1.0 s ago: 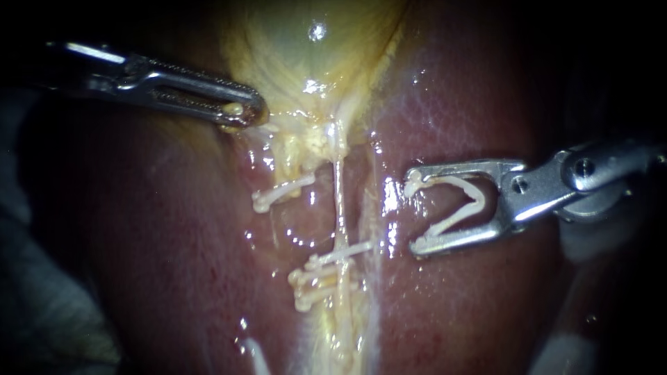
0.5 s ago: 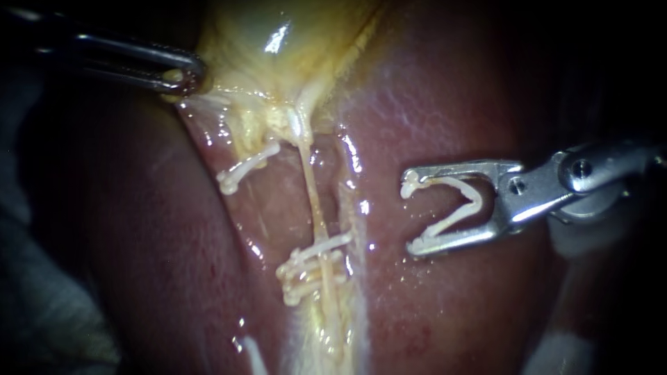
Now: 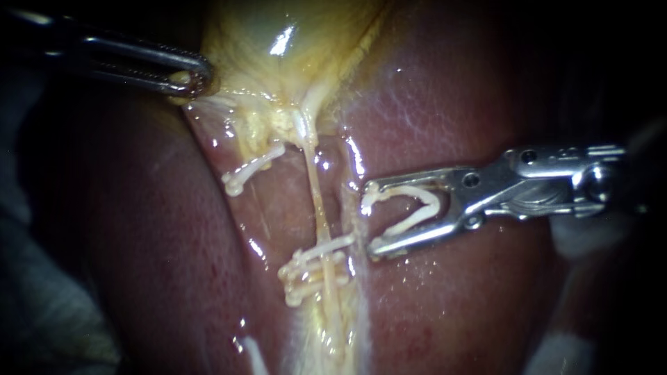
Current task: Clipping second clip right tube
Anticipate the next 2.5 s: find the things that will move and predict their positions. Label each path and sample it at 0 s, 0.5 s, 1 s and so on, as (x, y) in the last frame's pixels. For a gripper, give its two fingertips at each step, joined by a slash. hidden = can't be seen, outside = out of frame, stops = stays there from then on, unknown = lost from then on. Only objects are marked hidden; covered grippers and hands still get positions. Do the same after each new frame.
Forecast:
white surgical clip: (400, 215) (366, 207) (324, 221) (312, 244) stops
right clip applier gripper: (365, 186)/(369, 253) (335, 183)/(333, 232) (303, 200)/(292, 249) (275, 223)/(281, 275) (276, 237)/(278, 270) (273, 246)/(274, 257)

